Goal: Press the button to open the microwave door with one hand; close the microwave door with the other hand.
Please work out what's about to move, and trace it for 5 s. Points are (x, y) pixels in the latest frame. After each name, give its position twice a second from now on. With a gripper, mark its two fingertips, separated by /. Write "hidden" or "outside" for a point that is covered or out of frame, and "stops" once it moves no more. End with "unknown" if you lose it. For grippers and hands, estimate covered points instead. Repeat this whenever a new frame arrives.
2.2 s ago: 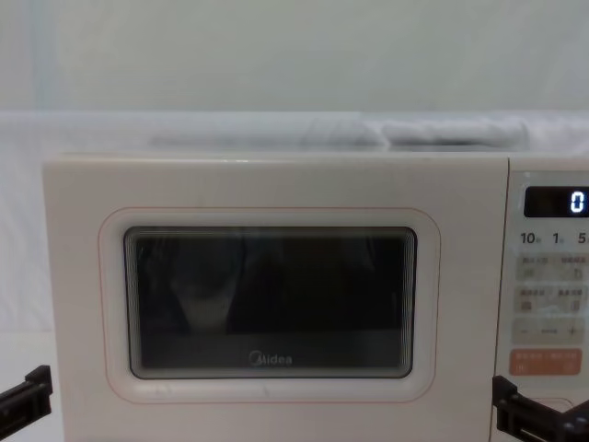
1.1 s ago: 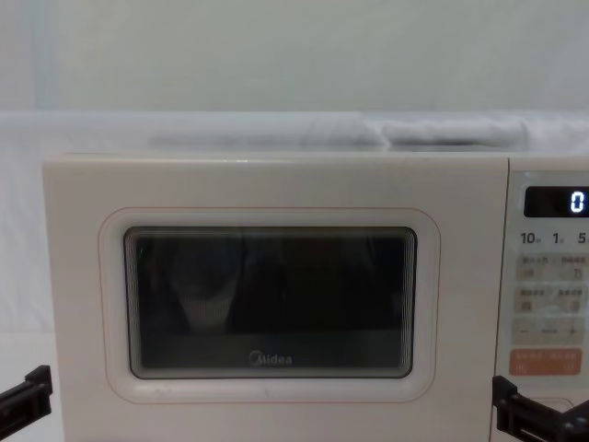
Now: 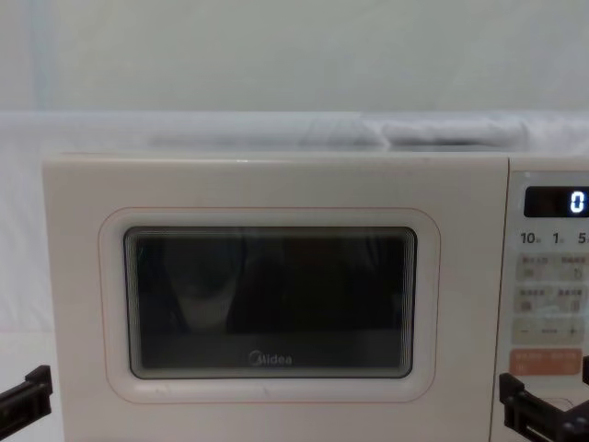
right gripper: (506, 386)/(587, 369) (529, 381)/(570, 373) (549, 381)/(560, 379) (549, 381)/(560, 379) (549, 383)/(560, 381) (547, 400)/(558, 398) (540, 412)/(551, 410) (531, 414)/(541, 413) (533, 425)/(543, 424) (540, 422)/(550, 421) (538, 418)/(548, 417)

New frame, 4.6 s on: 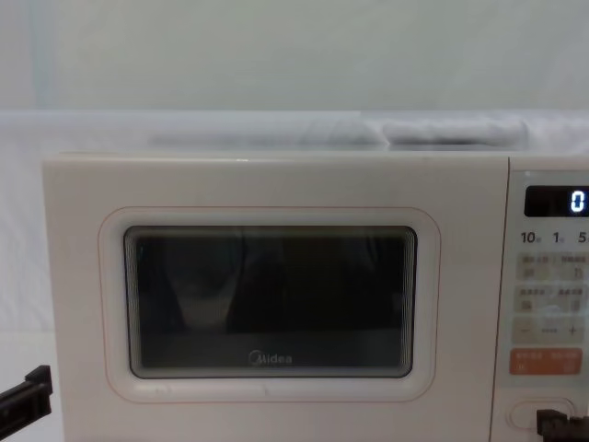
cream microwave door with window: (277, 301) (277, 301) (277, 301) (277, 301) (277, 301) (279, 307) (244, 323) (78, 317) (41, 317) stops
right gripper: (541, 422)/(551, 420) (537, 418)/(547, 416) (533, 415)/(542, 413) (530, 416)/(540, 415) (527, 413)/(536, 411) (522, 410)/(532, 408) (519, 410)/(529, 408) (527, 410)/(537, 408) (533, 416)/(542, 415) (532, 415)/(541, 413) (538, 402)/(549, 400)

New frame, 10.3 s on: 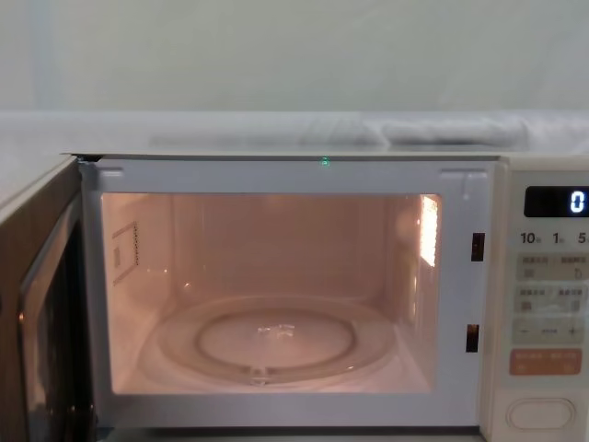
cream microwave door with window: (41, 318) (41, 318) (41, 318) (41, 318) (41, 318) (41, 318) (41, 318) (41, 318) (109, 318) (280, 320) (287, 314)
left gripper: outside outside outside outside outside outside outside outside outside (202, 180)/(190, 176) (240, 198)/(229, 194)

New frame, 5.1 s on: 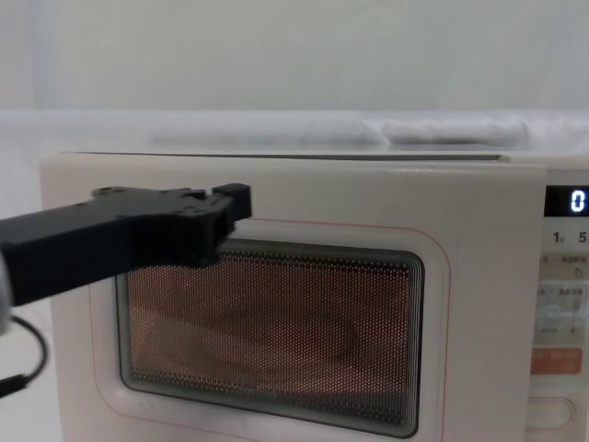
cream microwave door with window: (289, 313) (287, 310) (285, 308) (284, 307) (281, 305) (278, 304) stops
left gripper: (248, 202)/(237, 197) (307, 195)/(296, 191) (355, 187)/(343, 184) (365, 181)/(353, 179) (361, 184)/(349, 182) (357, 187)/(346, 186) (355, 189)/(344, 187) (359, 188)/(348, 186) (379, 184)/(367, 182) (359, 197)/(347, 194) (228, 220)/(216, 217)

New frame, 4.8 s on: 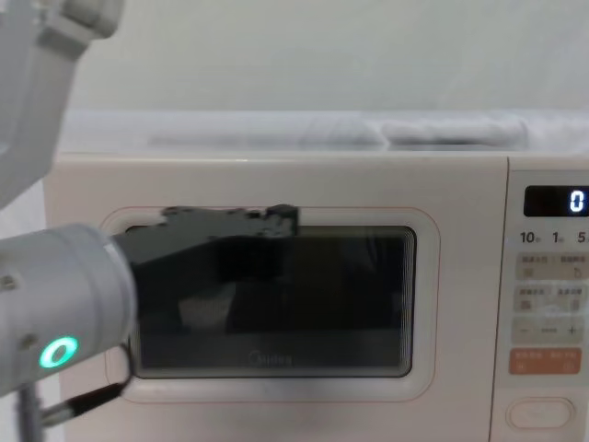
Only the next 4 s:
left gripper: (295, 222)/(283, 218) (126, 218)/(114, 215) outside outside outside outside outside outside (4, 365)/(0, 364)

